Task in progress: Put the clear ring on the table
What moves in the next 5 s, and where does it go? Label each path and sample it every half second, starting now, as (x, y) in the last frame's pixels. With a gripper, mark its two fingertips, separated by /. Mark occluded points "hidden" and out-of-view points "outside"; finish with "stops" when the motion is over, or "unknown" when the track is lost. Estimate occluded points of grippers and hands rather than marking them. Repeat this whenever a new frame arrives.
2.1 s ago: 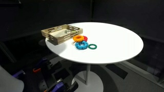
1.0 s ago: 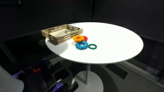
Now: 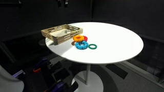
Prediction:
gripper: (66, 8)/(61, 8) (69, 19)/(64, 18) (69, 22)/(64, 21) (69, 21)/(64, 21) (69, 21)/(64, 20) (71, 23)/(66, 22) (72, 27)/(68, 25) (73, 29)/(68, 28) (74, 30)/(69, 29) stops

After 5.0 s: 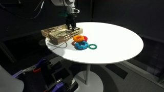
gripper: (73, 31)/(69, 30) (74, 31)/(69, 29) (73, 30)/(68, 29) (72, 30)/(67, 28) (72, 30)/(67, 29) (72, 31)/(67, 30) (71, 31)/(67, 30) (71, 31)/(67, 30) (71, 31)/(67, 29) (70, 31)/(67, 30) (69, 31)/(68, 31)

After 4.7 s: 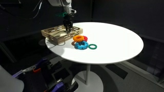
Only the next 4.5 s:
clear ring: (69, 32) (70, 31) (72, 26) (75, 21) (78, 21) (81, 27) (84, 33) (88, 38) (90, 40) (90, 40)
gripper: (70, 31)/(67, 31) (69, 31)/(68, 30) (71, 25)/(69, 25) (74, 21)/(73, 21) (78, 22)/(76, 21) (80, 28)/(79, 27) (83, 32)/(82, 31) (84, 33)/(81, 31) (80, 28)/(77, 25) (76, 19)/(72, 17)

